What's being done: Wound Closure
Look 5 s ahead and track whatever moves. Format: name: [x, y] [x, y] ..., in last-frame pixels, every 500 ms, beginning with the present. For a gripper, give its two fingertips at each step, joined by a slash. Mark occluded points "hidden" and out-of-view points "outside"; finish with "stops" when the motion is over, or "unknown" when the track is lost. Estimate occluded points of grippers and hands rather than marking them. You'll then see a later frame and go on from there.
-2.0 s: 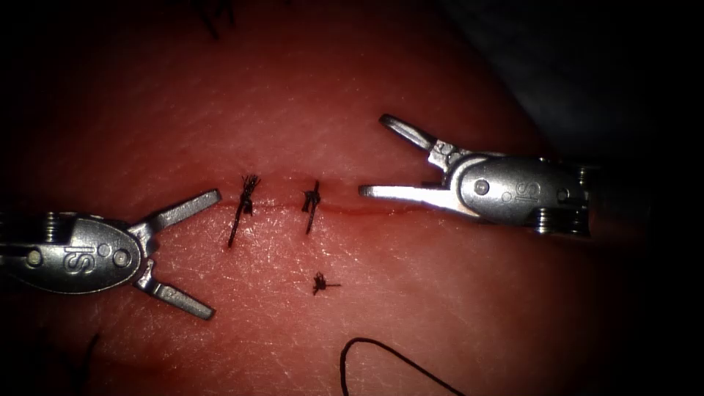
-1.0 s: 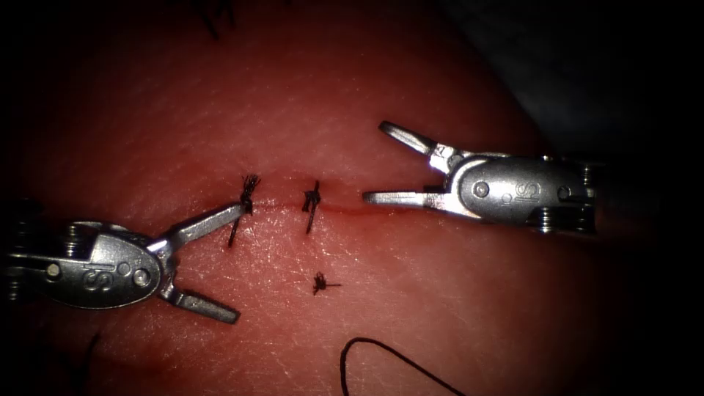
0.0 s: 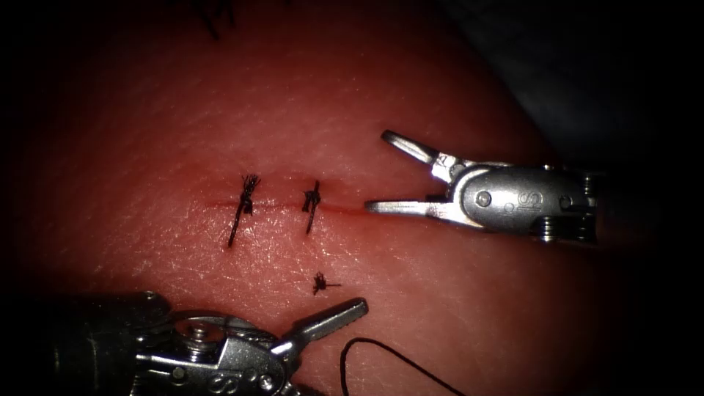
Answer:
black suture thread: [383, 348] [416, 339] [429, 255] [418, 156] [396, 171] [381, 163] [364, 148] [360, 166] [370, 192] [394, 216] [438, 236]
left gripper: [365, 305]/[348, 395] [382, 298]/[381, 315] [304, 146]/[303, 162] [198, 0]/[198, 0] [176, 0]/[176, 0] [128, 0]/[123, 46] [179, 137]/[186, 283] [308, 248]/[299, 393] [427, 273]/[399, 393] [486, 289]/[441, 387] [498, 323]/[469, 382]
right gripper: [383, 134]/[365, 207] [387, 142]/[371, 213] [399, 145]/[383, 217] [407, 146]/[391, 217] [415, 150]/[397, 221] [451, 150]/[433, 217] [446, 156]/[427, 222] [442, 159]/[425, 224] [441, 162]/[425, 227] stops

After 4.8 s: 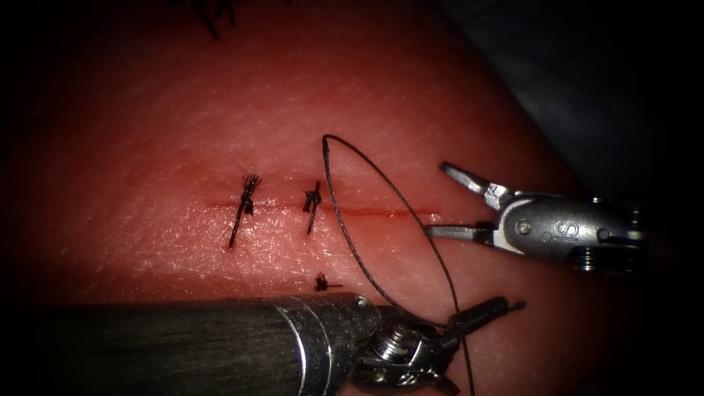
black suture thread: [407, 225] [484, 251] [365, 182] [315, 174] [323, 192] [348, 183] [370, 154] [376, 141] [376, 141] [391, 148] [415, 160]
left gripper: [506, 303]/[460, 394] [485, 353]/[483, 364] [404, 256]/[400, 271] [374, 98]/[371, 114] [404, 7]/[402, 15] [410, 0]/[406, 52] [346, 15]/[339, 120] [295, 85]/[286, 216] [272, 195]/[279, 334] [279, 259]/[291, 370] [305, 287]/[311, 351]
right gripper: [441, 165]/[425, 230] [443, 166]/[427, 231] [446, 164]/[428, 228] [445, 165]/[427, 229] [442, 171]/[424, 235] [442, 178]/[424, 242] [439, 182]/[420, 246] [435, 185]/[416, 248] stops

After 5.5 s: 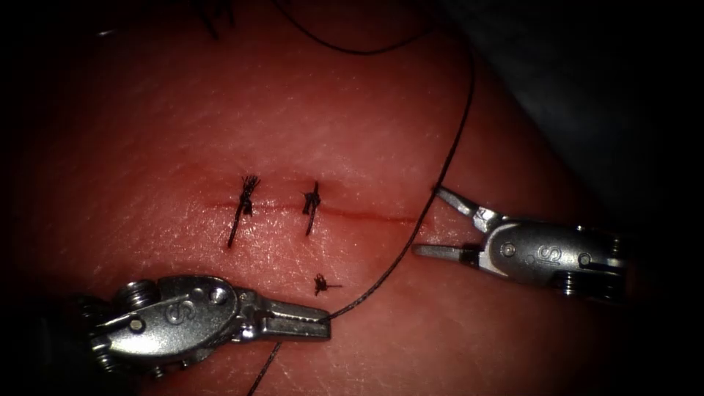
black suture thread: [440, 172] [400, 162] [360, 152] [357, 153] [356, 149] [326, 146] [275, 158] [240, 141] stops
left gripper: [330, 316]/[330, 333] [393, 172]/[394, 184] [456, 29]/[458, 34] [453, 8]/[466, 58] [413, 50]/[430, 155] [318, 147]/[320, 289] [188, 231]/[176, 389] [79, 236]/[72, 388] [47, 228]/[58, 356] [15, 219]/[45, 325] [10, 206]/[44, 308]
right gripper: [435, 188]/[412, 250] [432, 191]/[411, 252] [430, 194]/[410, 255] [428, 197]/[409, 257] [427, 198]/[407, 259] [424, 198]/[404, 259] [418, 199]/[399, 260] [415, 202]/[395, 263] [413, 203]/[392, 265] [410, 204]/[388, 266] [409, 205]/[386, 267]

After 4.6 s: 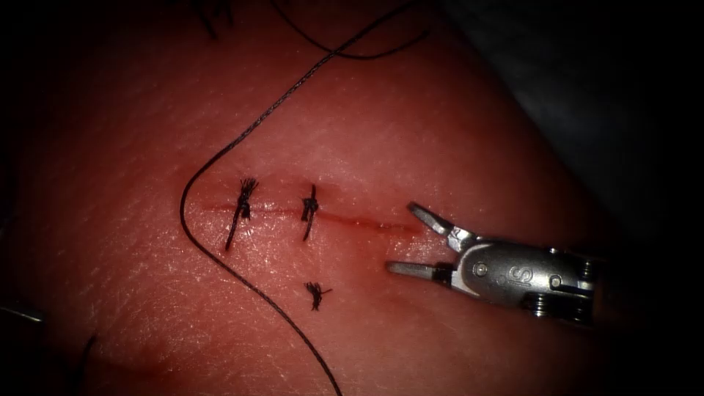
black suture thread: [240, 141] [240, 141] [240, 141] [242, 141] [240, 141] [240, 141] [240, 147] [251, 185] [248, 186] [249, 183] [255, 173]
curved metal needle: hidden hidden [29, 189] [62, 228] [92, 280] [189, 288] [282, 312] [398, 253] [390, 250] [382, 244] [375, 232]
left gripper: [9, 218]/[42, 319] [10, 204]/[45, 306] [11, 189]/[47, 293] [35, 222]/[36, 240] [56, 257]/[58, 280] [145, 263]/[150, 288] [231, 274]/[235, 304] [350, 201]/[352, 232] [364, 195]/[360, 221] [375, 198]/[377, 247] [384, 214]/[408, 328]
right gripper: [409, 205]/[387, 266] [409, 206]/[386, 267] [408, 207]/[385, 268] [408, 210]/[386, 271] [405, 210]/[382, 271] [405, 212]/[382, 273] [405, 212]/[382, 273] [429, 218]/[405, 279] [435, 218]/[411, 281] stops

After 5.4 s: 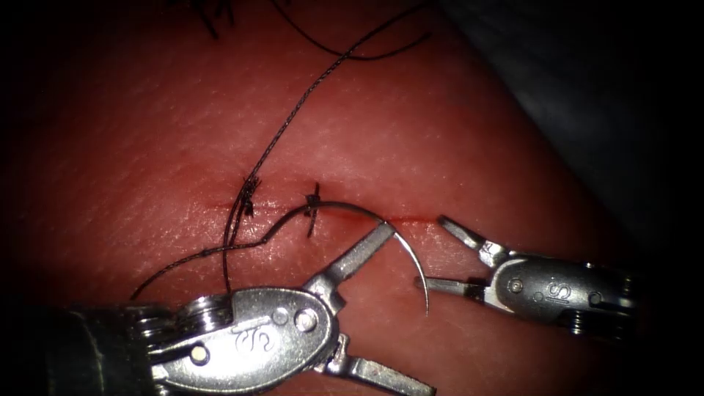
black suture thread: [261, 165] [261, 165] [261, 165] [270, 170] [276, 176] [276, 178] [278, 178] [280, 178] [283, 177] [285, 174] [289, 179]
curved metal needle: [370, 222] [376, 224] [381, 224] [374, 223] [366, 226] [358, 230] [345, 226] [331, 222] [330, 225] [347, 237] [360, 252]
left gripper: [391, 228]/[433, 393] [395, 225]/[458, 354] [395, 235]/[459, 325] [397, 236]/[454, 298] [412, 236]/[451, 271] [426, 240]/[439, 255] [413, 233]/[424, 248] [400, 226]/[410, 240] [393, 224]/[401, 236] [394, 228]/[401, 239] [393, 236]/[398, 247]
right gripper: [439, 219]/[415, 283] [449, 218]/[424, 282] [454, 218]/[430, 282] [447, 218]/[423, 282] [440, 220]/[416, 283] [442, 217]/[418, 281] [450, 199]/[423, 268] [457, 181]/[428, 254] [438, 167]/[408, 246] [376, 160]/[349, 246] [355, 167]/[336, 256]

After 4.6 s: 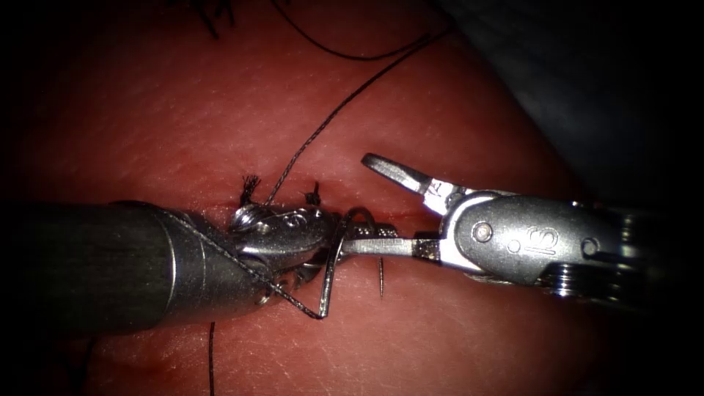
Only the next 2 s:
black suture thread: [286, 174] [290, 180] [292, 183] stops
curved metal needle: [351, 240] [362, 256] [366, 262] [386, 273] [387, 267]
left gripper: [394, 229]/[400, 240] [392, 237]/[397, 249] [392, 241]/[396, 253] [385, 239]/[415, 264] [361, 224]/[418, 315]
right gripper: [364, 158]/[338, 246] [352, 169]/[335, 259] [343, 204]/[340, 245] [366, 219]/[365, 245] [366, 207]/[364, 233]

